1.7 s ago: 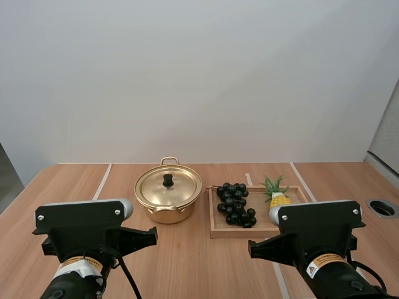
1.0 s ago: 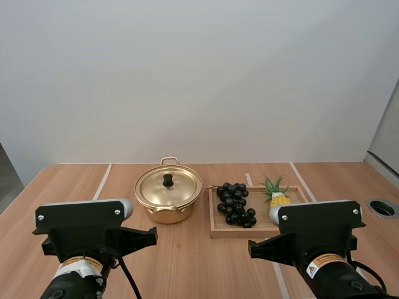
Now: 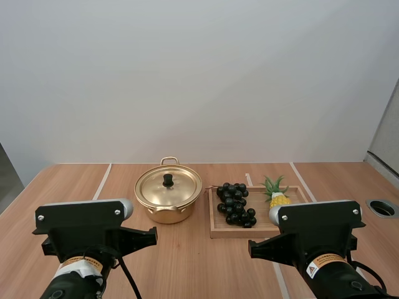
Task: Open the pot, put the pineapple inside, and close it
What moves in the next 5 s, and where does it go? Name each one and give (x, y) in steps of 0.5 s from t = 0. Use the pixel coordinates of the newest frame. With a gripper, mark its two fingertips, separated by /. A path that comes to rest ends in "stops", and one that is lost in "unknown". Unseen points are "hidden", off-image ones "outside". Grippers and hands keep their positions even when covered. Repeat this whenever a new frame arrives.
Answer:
robot's left gripper: (116, 214)/(116, 214) (116, 214)/(116, 214) (116, 214)/(116, 214) (116, 214)/(116, 214) (116, 214)/(116, 214) (116, 214)/(116, 214) (116, 214)/(116, 214) (116, 214)/(116, 214) (116, 214)/(116, 214) (116, 214)/(116, 214) (106, 214)/(123, 213)
robot's right gripper: (284, 223)/(284, 223) (284, 223)/(284, 223) (284, 223)/(284, 223) (284, 223)/(284, 223) (284, 223)/(284, 223) (284, 223)/(284, 223) (284, 223)/(284, 223) (284, 223)/(284, 223) (283, 223)/(283, 223) (284, 223)/(288, 223) (269, 224)/(307, 221)

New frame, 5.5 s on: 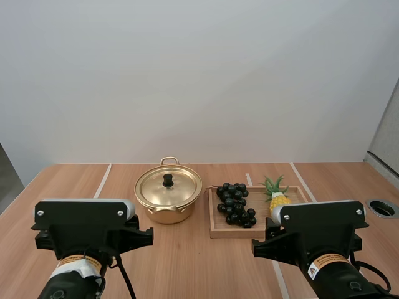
gold pot lid with black knob: (168, 186) (168, 186) (168, 186) (168, 186) (168, 186) (168, 186) (168, 186) (168, 186) (168, 186) (169, 183) (168, 141)
robot's left gripper: (90, 213)/(131, 212) (75, 138)/(125, 151) (61, 121)/(116, 130) (93, 88)/(139, 102) (156, 145)/(183, 156) (154, 156)/(178, 166) (162, 158)/(182, 172) (158, 173)/(176, 187) (159, 168)/(176, 182) (168, 171)/(175, 176) (168, 145)/(175, 151)
robot's right gripper: (269, 224)/(307, 222) (280, 221)/(318, 212) (314, 176)/(363, 175) (340, 137)/(396, 140) (314, 169)/(364, 172) (313, 173)/(362, 175) stops

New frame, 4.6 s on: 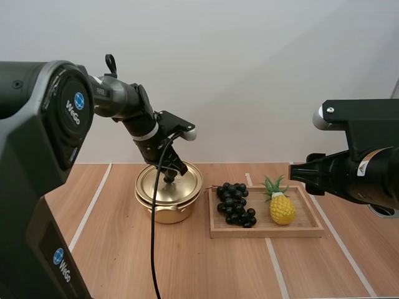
gold pot lid with black knob: (169, 183) (167, 131) (155, 30) hidden hidden hidden hidden hidden hidden hidden hidden
robot's left gripper: (168, 171)/(175, 176) (168, 134)/(175, 139) outside/(164, 6) outside outside outside outside outside stops
robot's right gripper: (312, 173)/(360, 176) (312, 173)/(361, 176) (312, 173)/(361, 176) (312, 173)/(361, 176) (312, 173)/(361, 176) (314, 163)/(363, 164) (282, 192)/(317, 189) (272, 193)/(304, 190) (267, 192)/(297, 190) (275, 206)/(305, 205) (275, 211)/(301, 210)

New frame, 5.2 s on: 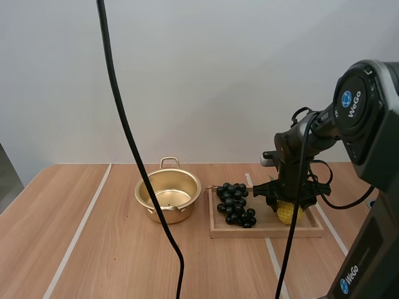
toy pineapple: (287, 203) (292, 161) (302, 83) (304, 4) (256, 15) (209, 36) (164, 93) (157, 139) (156, 174) (172, 183) (172, 188)
robot's right gripper: (275, 209)/(302, 210) (280, 171)/(307, 171) (289, 88)/(320, 88) outside outside (188, 37)/(220, 34) (152, 100)/(178, 99) (142, 157)/(164, 152) (150, 185)/(169, 174) (165, 193)/(184, 180) (166, 196)/(184, 184)

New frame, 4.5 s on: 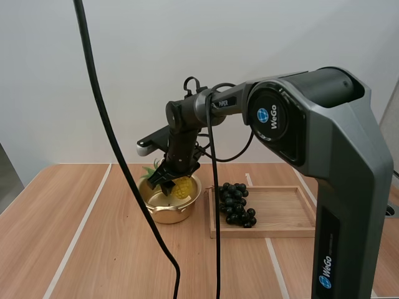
toy pineapple: (172, 183) (172, 188) (172, 194) stops
robot's left gripper: outside outside outside outside outside outside outside outside outside outside (136, 47)/(148, 52)
robot's right gripper: (165, 193)/(184, 180) (166, 196)/(184, 184) (167, 205)/(186, 193) (168, 205)/(187, 192) (161, 187)/(183, 173) (163, 152)/(185, 137) (218, 78)/(249, 66) (291, 7)/outside outside outside (358, 3)/outside

